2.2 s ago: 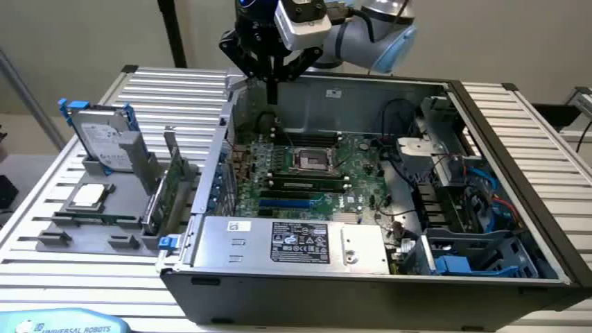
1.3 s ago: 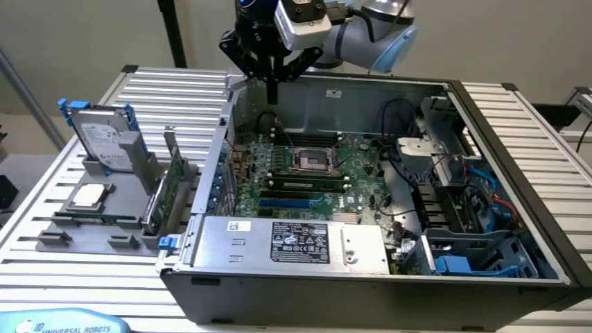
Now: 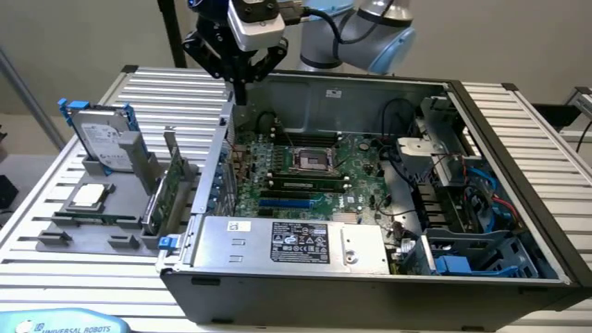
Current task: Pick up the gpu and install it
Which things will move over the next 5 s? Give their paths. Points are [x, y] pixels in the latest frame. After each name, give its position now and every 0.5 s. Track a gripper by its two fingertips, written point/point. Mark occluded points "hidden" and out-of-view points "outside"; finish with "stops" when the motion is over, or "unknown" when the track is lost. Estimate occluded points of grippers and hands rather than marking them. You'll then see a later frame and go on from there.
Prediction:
gripper: [243, 102]/[243, 102] [227, 103]/[227, 103] [211, 104]/[210, 104] [194, 105]/[193, 105] [177, 107]/[177, 107] [161, 111]/[161, 111] [145, 115]/[145, 115] [138, 117]/[138, 117] [138, 117]/[138, 117] [139, 117]/[138, 117] [145, 117]/[132, 117]

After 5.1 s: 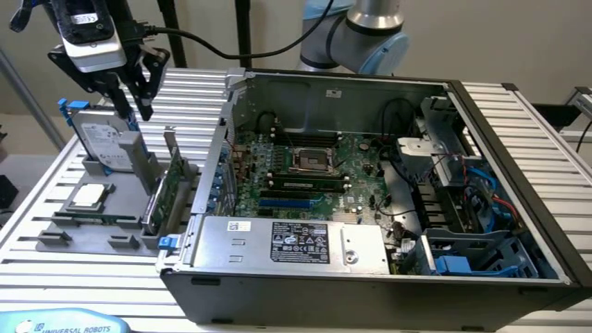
gripper: [145, 117]/[131, 116] [153, 118]/[123, 116] [152, 123]/[121, 121] [149, 128]/[119, 126] [150, 136]/[119, 134] [154, 144]/[124, 142] [162, 152]/[132, 150] [165, 156]/[135, 154] [167, 161]/[138, 159] [169, 165]/[140, 163] [170, 169]/[142, 167]

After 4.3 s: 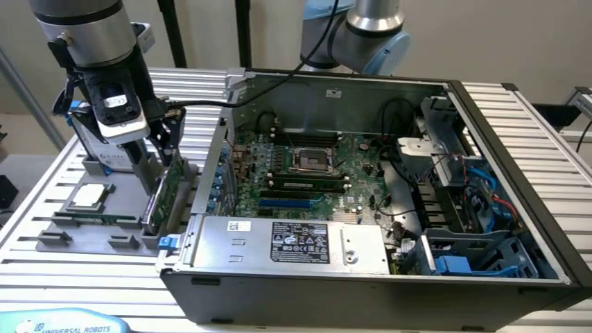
gripper: [168, 163]/[139, 161] [170, 167]/[141, 165] [171, 171]/[143, 169] [172, 175]/[145, 173] [173, 179]/[146, 177] [171, 183]/[144, 181] [172, 186]/[145, 185] [173, 190]/[147, 188] [175, 192]/[149, 190] stops

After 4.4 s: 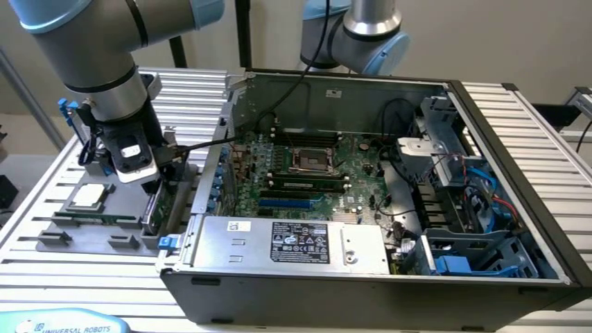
green graphics card: [164, 191] [163, 192] [163, 192] [162, 192] [162, 192] [162, 192] [162, 192] [162, 192] [160, 188] [158, 181] [155, 172]
gripper: [174, 192]/[149, 190] [173, 192]/[152, 191] [171, 193]/[155, 192] [170, 193]/[156, 192] [168, 193]/[158, 192] [168, 193]/[158, 192] [168, 193]/[158, 192] [168, 193]/[158, 192] [166, 188]/[156, 187] [164, 181]/[154, 180] [161, 173]/[151, 172]

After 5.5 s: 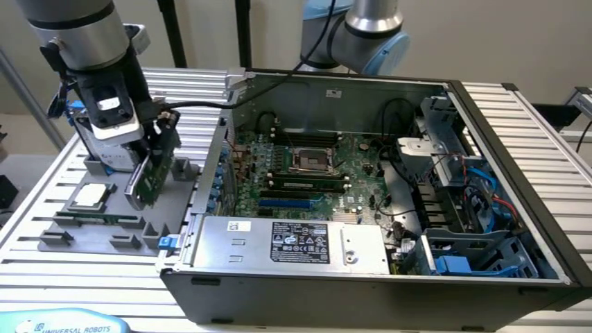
green graphics card: [153, 164] [153, 154] [153, 145] [153, 135] [153, 126] [161, 112] [172, 101] [189, 96] [206, 96] [223, 99] [241, 101]
gripper: [158, 163]/[147, 162] [153, 152]/[142, 152] [150, 141]/[139, 141] [153, 129]/[141, 128] [159, 116]/[146, 115] [168, 102]/[154, 101] [181, 87]/[167, 86] [198, 80]/[184, 79] [217, 80]/[203, 80] [236, 82]/[222, 81] [255, 86]/[241, 86]

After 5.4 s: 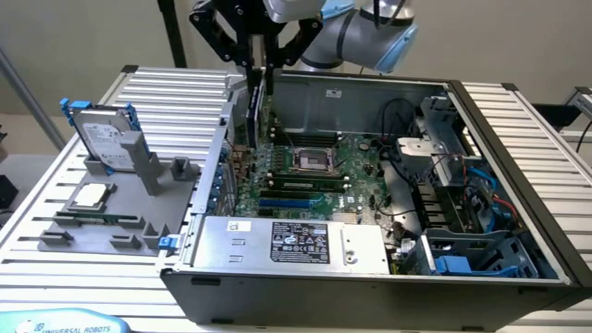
green graphics card: [256, 105] [276, 111] [295, 116] [314, 121] [332, 127] [344, 130] [349, 135] stops
gripper: [270, 91]/[256, 90] [288, 97]/[275, 96] [306, 103]/[292, 102] [322, 108]/[309, 107] [338, 113]/[326, 112] [349, 118]/[337, 117] [355, 122]/[343, 122] stops

